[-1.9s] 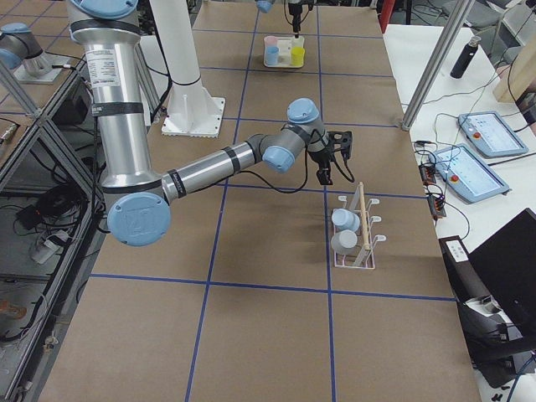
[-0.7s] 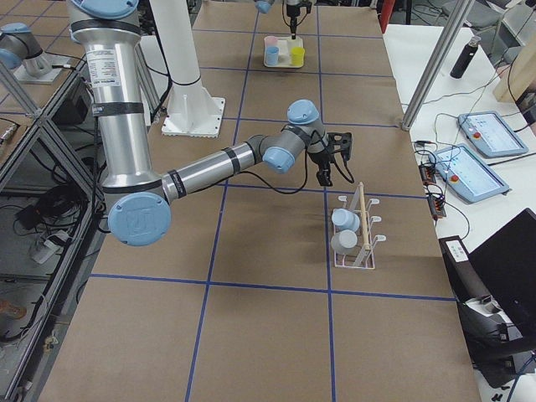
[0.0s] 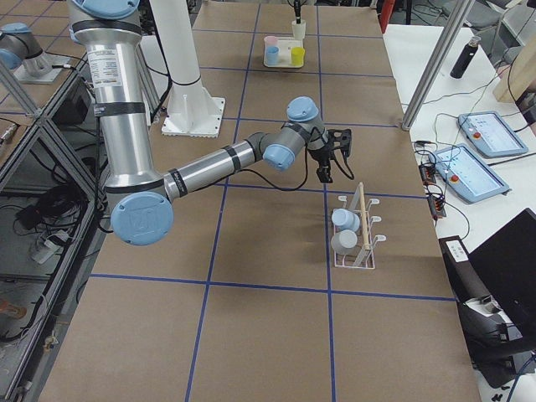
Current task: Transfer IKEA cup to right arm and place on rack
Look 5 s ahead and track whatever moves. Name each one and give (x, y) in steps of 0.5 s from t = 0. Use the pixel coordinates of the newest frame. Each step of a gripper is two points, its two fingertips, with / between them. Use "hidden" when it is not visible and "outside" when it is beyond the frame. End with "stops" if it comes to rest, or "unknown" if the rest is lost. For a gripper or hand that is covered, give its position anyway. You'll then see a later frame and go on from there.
white cup: (299, 29) (313, 30) (310, 39) (306, 48) (305, 49) stops
robot's left gripper: (300, 22)/(300, 22) (313, 21)/(313, 21) (308, 43)/(308, 43) (302, 51)/(302, 51) (303, 56)/(303, 55) (304, 58)/(304, 57) (300, 60)/(300, 60) (298, 61)/(299, 60) (298, 61)/(298, 61) (298, 61)/(299, 60) (297, 63)/(305, 46)
robot's right gripper: (333, 159)/(330, 180) (328, 139)/(323, 161) (319, 96)/(311, 119) (317, 70)/(305, 92) (323, 58)/(306, 75) (322, 56)/(304, 72) (321, 56)/(304, 72) (320, 56)/(303, 72) (319, 56)/(305, 70) stops

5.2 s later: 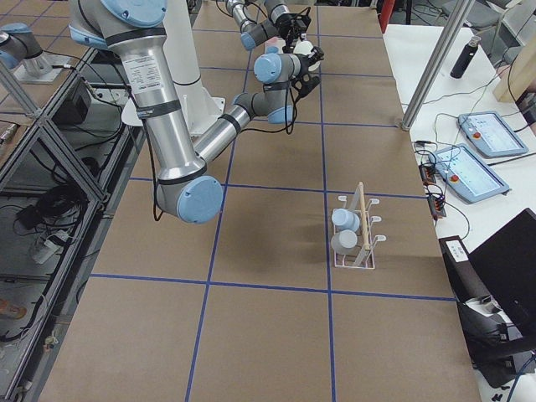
white cup: (305, 53) (322, 93) (340, 133) (350, 162) (349, 174) (348, 186) (344, 195) (341, 202) stops
robot's left gripper: (298, 63)/(306, 45) (301, 63)/(308, 47) (302, 65)/(309, 48) (302, 65)/(310, 49) (302, 66)/(310, 50) (302, 65)/(309, 49) (302, 65)/(310, 49) (303, 64)/(310, 48) (314, 57)/(318, 46) (314, 39)/(315, 37) (294, 27)/(294, 34)
robot's right gripper: (322, 58)/(310, 71) (332, 90)/(324, 106) (352, 128)/(348, 146) (365, 156)/(360, 172) (365, 171)/(359, 186) (362, 177)/(356, 193) (359, 184)/(353, 199) (357, 182)/(349, 203) (351, 163)/(343, 185) (341, 150)/(334, 173) (332, 142)/(326, 164)

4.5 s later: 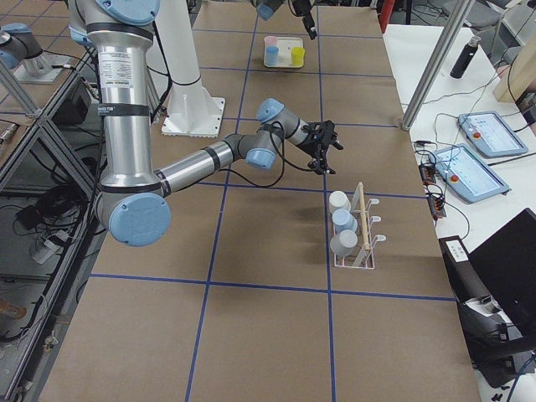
pink cup: (271, 44) (271, 44) (271, 44) (271, 45) (271, 45) (272, 42) (276, 33) (279, 24) (293, 22) (304, 29) (310, 43)
robot's left gripper: (313, 39)/(315, 37) (293, 27)/(293, 34) (279, 28)/(279, 37) (273, 31)/(272, 39) (272, 34)/(271, 42) (268, 40)/(268, 43) (270, 35)/(270, 36) (278, 21)/(278, 21) (290, 17)/(290, 17) (302, 31)/(303, 30) (306, 47)/(306, 46)
robot's right gripper: (341, 150)/(334, 172) (331, 142)/(326, 163) (324, 138)/(318, 160) (320, 137)/(315, 158) (320, 136)/(314, 157) (320, 136)/(314, 157) (320, 138)/(315, 159) (319, 136)/(314, 157) (320, 120)/(315, 141) (310, 85)/(304, 107) (300, 50)/(291, 73)

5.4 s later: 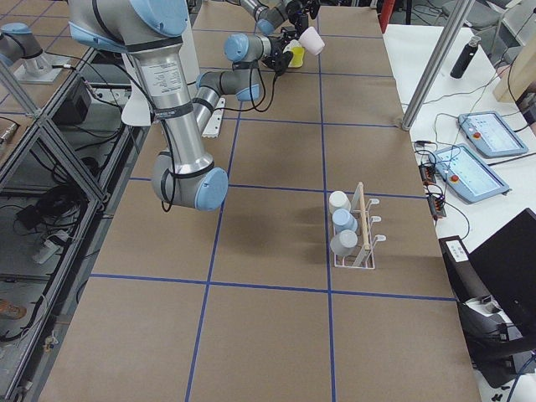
pink cup: (312, 41) (305, 41) (298, 40) (293, 39) (291, 38) (292, 39) (300, 46) (339, 84) (364, 117) (371, 145) (379, 173)
robot's left gripper: (307, 46)/(307, 46) (298, 46)/(298, 45) (293, 45)/(293, 45) (289, 45)/(289, 44) (284, 44)/(284, 44) (282, 48)/(284, 38) (289, 47)/(292, 31) (301, 49)/(305, 36) (305, 53)/(310, 41) (307, 57)/(312, 46) (307, 58)/(312, 47)
robot's right gripper: (298, 39)/(287, 59) (301, 36)/(288, 55) (302, 35)/(289, 54) (302, 36)/(289, 54) (302, 37)/(290, 54) (301, 38)/(292, 51) (312, 48)/(304, 62) (349, 82)/(342, 98) (383, 115)/(377, 130) (399, 142)/(394, 156) (394, 169)/(388, 182)

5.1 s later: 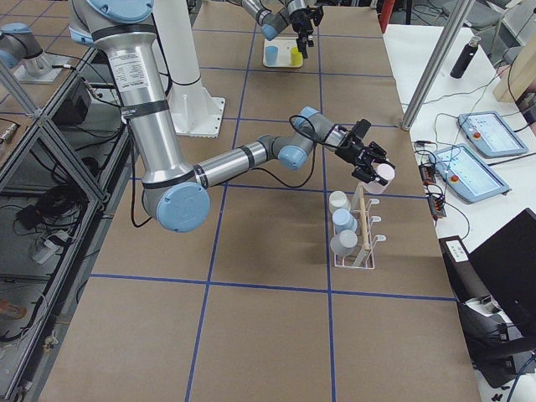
pink cup: (380, 178) (380, 185) (380, 191) (380, 195) (380, 197) (379, 200) (376, 204) (373, 208) stops
robot's left gripper: (307, 58)/(312, 47) (307, 58)/(312, 47) (307, 57)/(311, 46) (307, 57)/(311, 46) (306, 57)/(311, 45) (307, 56)/(311, 45) (307, 56)/(311, 45) (312, 50)/(316, 40) (318, 36)/(319, 31) (313, 29)/(312, 32) (300, 36)/(299, 42)
robot's right gripper: (394, 171)/(387, 184) (393, 181)/(386, 194) (394, 187)/(387, 199) (395, 189)/(388, 201) (395, 192)/(388, 204) (391, 195)/(384, 206) (391, 190)/(381, 206) (388, 168)/(380, 186) (361, 144)/(355, 164) (340, 137)/(336, 156) (330, 136)/(326, 155)

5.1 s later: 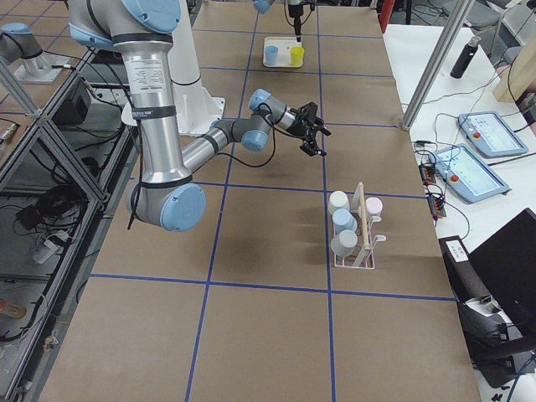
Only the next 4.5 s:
yellow cup: (297, 56) (297, 52) (297, 48) (300, 47) (305, 47) (304, 52) (293, 55) (285, 48) (279, 43) (278, 42)
robot's left gripper: (298, 38)/(298, 45) (293, 47)/(293, 54) (292, 52)/(292, 53) (305, 36)/(305, 36) (312, 38)/(312, 37) (302, 57)/(302, 56) (293, 61)/(293, 61) (283, 57)/(283, 56) (276, 54)/(276, 53) (275, 51)/(276, 51)
robot's right gripper: (329, 136)/(325, 155) (326, 138)/(322, 156) (325, 138)/(321, 156) (323, 135)/(320, 153) (307, 108)/(303, 128) (292, 73)/(286, 95) (290, 51)/(280, 72) (290, 41)/(279, 63) (289, 40)/(277, 60) (290, 40)/(277, 58)

